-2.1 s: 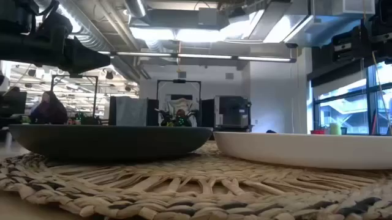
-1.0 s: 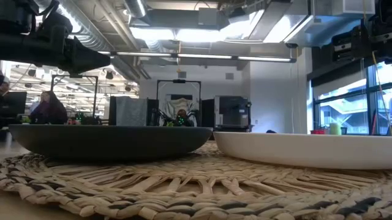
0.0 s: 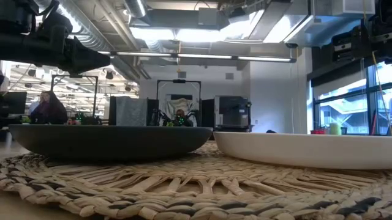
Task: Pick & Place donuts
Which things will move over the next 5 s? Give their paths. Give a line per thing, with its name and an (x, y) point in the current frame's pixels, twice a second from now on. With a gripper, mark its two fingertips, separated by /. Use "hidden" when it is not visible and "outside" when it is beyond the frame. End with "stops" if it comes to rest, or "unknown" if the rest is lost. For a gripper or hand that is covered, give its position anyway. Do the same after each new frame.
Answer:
robot's right gripper: outside/(366, 22) outside/(366, 22) outside/(366, 22) outside/(366, 22) outside/(366, 22) outside/(365, 22) outside/(365, 11) outside/(348, 2) (322, 38)/(304, 55) (320, 0)/(302, 26) (312, 44)/(313, 63)

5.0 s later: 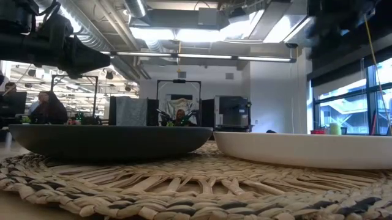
green-iced donut: hidden hidden hidden hidden hidden (342, 88) (291, 91) (283, 121) (286, 121) stops
robot's right gripper: (312, 44)/(313, 63) (384, 106)/(388, 110) outside outside outside (320, 65)/(320, 67) (283, 107)/(282, 108) (279, 127)/(279, 128) (286, 126)/(285, 128) (283, 126)/(282, 129) (283, 126)/(282, 129)

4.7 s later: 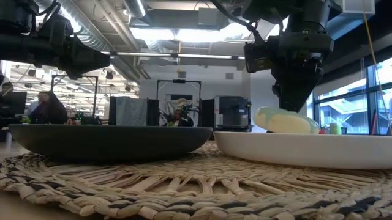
green-iced donut: (286, 122) (287, 122) (284, 126) (281, 130) (278, 134) stops
white-iced donut: hidden hidden hidden hidden hidden hidden hidden hidden (356, 104) (356, 123) (352, 135)
robot's right gripper: (283, 126)/(282, 129) (283, 126)/(282, 129) (283, 126)/(281, 129) (280, 125)/(279, 129) (363, 87)/(355, 97) outside outside outside (347, 133)/(343, 135) (347, 141)/(342, 143) (343, 135)/(334, 143)

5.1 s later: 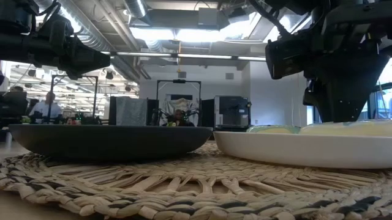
white-iced donut: (352, 137) (344, 136) (341, 139) stops
robot's right gripper: (343, 135)/(334, 143) (324, 125)/(314, 136) (319, 123)/(308, 134) (291, 86)/(293, 89) (296, 119)/(302, 117) (298, 138)/(306, 137) (299, 142)/(302, 141) (300, 142)/(301, 141) (298, 142)/(302, 141) (299, 146)/(302, 145) (275, 123)/(275, 123)

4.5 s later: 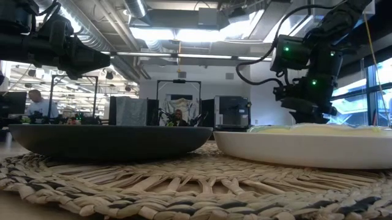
chocolate sprinkled donut: hidden hidden hidden (207, 52) (203, 76) (199, 95) (194, 95) (192, 95) (191, 95) (187, 99) (148, 111)
robot's left gripper: (110, 64)/(110, 60) (110, 63)/(110, 56) (110, 49)/(109, 40) (118, 19)/(114, 7) (167, 25)/(166, 15) (184, 71)/(187, 65) (184, 92)/(190, 86) (186, 91)/(191, 85) (188, 89)/(188, 88) (184, 93)/(184, 93) (145, 104)/(145, 104)
robot's right gripper: (299, 146)/(302, 145) (275, 123)/(275, 123) (222, 73)/(222, 74) (206, 46)/(207, 47) (198, 72)/(198, 73) (199, 100)/(199, 101) (193, 94)/(193, 94) (191, 92)/(191, 92) (191, 91)/(191, 92) (199, 74)/(199, 79) (225, 70)/(225, 73)

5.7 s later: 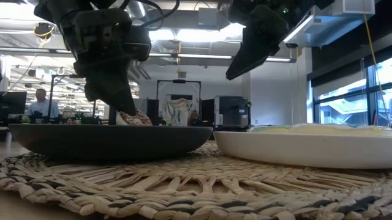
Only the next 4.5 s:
chocolate sprinkled donut: (135, 122) (135, 122) (133, 122) (129, 129) (128, 130) (127, 130) hidden hidden hidden hidden
robot's left gripper: (133, 117)/(134, 115) (134, 116)/(134, 115) (131, 116)/(132, 115) (128, 126)/(129, 124) (126, 127)/(127, 125) (125, 128)/(128, 124) (128, 114)/(131, 109) (92, 108)/(98, 108) (82, 124)/(90, 125) (80, 132)/(87, 133)

